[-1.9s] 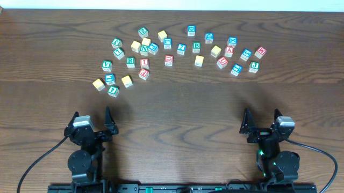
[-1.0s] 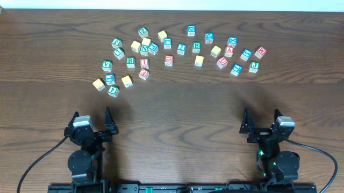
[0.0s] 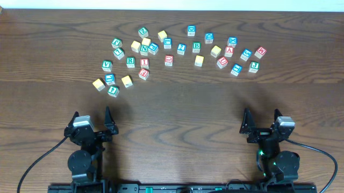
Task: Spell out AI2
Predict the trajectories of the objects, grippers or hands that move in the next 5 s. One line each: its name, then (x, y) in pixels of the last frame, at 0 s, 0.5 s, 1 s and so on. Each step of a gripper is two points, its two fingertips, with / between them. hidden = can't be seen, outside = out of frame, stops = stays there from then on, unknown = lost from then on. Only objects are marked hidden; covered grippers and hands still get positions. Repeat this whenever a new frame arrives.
robot's left gripper: (79, 112)/(107, 108) (79, 112)/(107, 108) (79, 112)/(107, 108) (87, 109)/(115, 108) (99, 93)/(126, 99) (105, 80)/(130, 83) (101, 59)/(126, 59) stops
robot's right gripper: (247, 109)/(274, 110) (247, 109)/(274, 110) (247, 109)/(274, 110) (247, 109)/(274, 110) (247, 109)/(274, 110) (247, 109)/(274, 110) (250, 107)/(278, 109) (256, 100)/(288, 98) (258, 53)/(294, 48) (246, 12)/(278, 7) (235, 15)/(261, 14)

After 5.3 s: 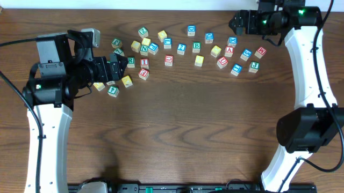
red letter A block: (229, 51) (229, 51) (229, 51) (229, 51) (229, 51) (229, 52) (228, 52) (229, 51) (227, 47) (204, 49) (181, 70)
robot's right gripper: (230, 24)/(254, 25) (229, 23)/(253, 24) (231, 34)/(242, 36) (226, 41)/(239, 42) (225, 45)/(237, 46) (224, 50)/(235, 50) (226, 50)/(233, 50) (228, 50)/(232, 50) (230, 39)/(235, 40) (200, 48)/(205, 48) (175, 71)/(181, 70)

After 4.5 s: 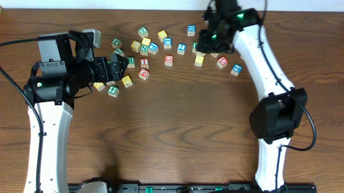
red letter A block: (200, 50) (180, 72) (172, 83) hidden hidden hidden hidden hidden hidden hidden (173, 84)
robot's right gripper: (197, 50)/(202, 50) (175, 72)/(180, 71) (172, 83)/(177, 83) (168, 87)/(173, 87) (169, 84)/(175, 84) (167, 84)/(177, 84) (167, 84)/(177, 84) (170, 84)/(177, 84) (170, 84)/(178, 84) (167, 82)/(178, 82) (176, 53)/(191, 53)

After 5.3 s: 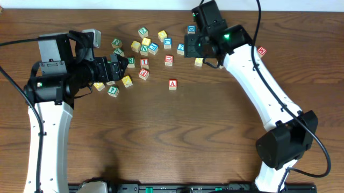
robot's left gripper: (102, 60)/(127, 61) (102, 59)/(127, 59) (107, 46)/(134, 46) (109, 49)/(136, 47) (103, 52)/(131, 50) (103, 52)/(131, 50) (103, 52)/(131, 50) (103, 53)/(131, 50) (133, 52)/(152, 50) (138, 61)/(155, 57) (139, 61)/(156, 58)
robot's right gripper: (186, 48)/(201, 48) (188, 49)/(205, 49) (194, 50)/(213, 51) (199, 50)/(218, 51) (208, 47)/(228, 48) (223, 43)/(244, 47) (245, 43)/(266, 50) (242, 44)/(263, 51) (238, 44)/(259, 51) (238, 46)/(259, 53) (238, 47)/(259, 54)

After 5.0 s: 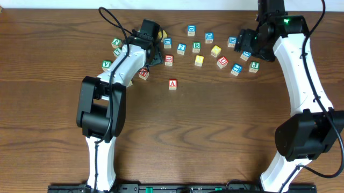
robot's left gripper: (139, 61)/(156, 58) (140, 62)/(155, 60) (144, 62)/(151, 61) (143, 61)/(150, 60) (159, 62)/(167, 62) (187, 80)/(195, 82) (184, 85)/(192, 86) (181, 80)/(189, 80) (181, 79)/(189, 80) (147, 56)/(156, 55) (97, 48)/(107, 45)
robot's right gripper: (238, 47)/(259, 54) (238, 48)/(260, 55) (237, 49)/(260, 55) (237, 50)/(260, 56) (237, 50)/(260, 56) (238, 53)/(261, 59) (238, 56)/(262, 61) (239, 56)/(263, 61) (239, 56)/(263, 61) (226, 50)/(253, 54) (179, 26)/(203, 26)

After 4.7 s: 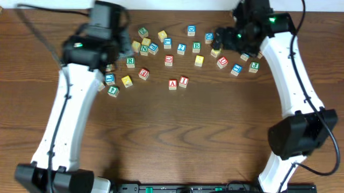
blue number 2 block: (182, 49) (182, 49) (182, 49) (182, 49) hidden hidden hidden (203, 61) (200, 73) (195, 81) (194, 84)
robot's left gripper: (114, 46)/(124, 43) (97, 50)/(107, 47) (97, 54)/(107, 51) stops
robot's right gripper: (212, 44)/(238, 47) (174, 36)/(194, 36) (175, 41)/(190, 42) (177, 44)/(188, 45) (178, 48)/(186, 49) (180, 48)/(186, 49) (188, 45)/(192, 45) (200, 61)/(205, 61) (200, 75)/(205, 75) (192, 82)/(197, 82) (191, 83)/(199, 82)

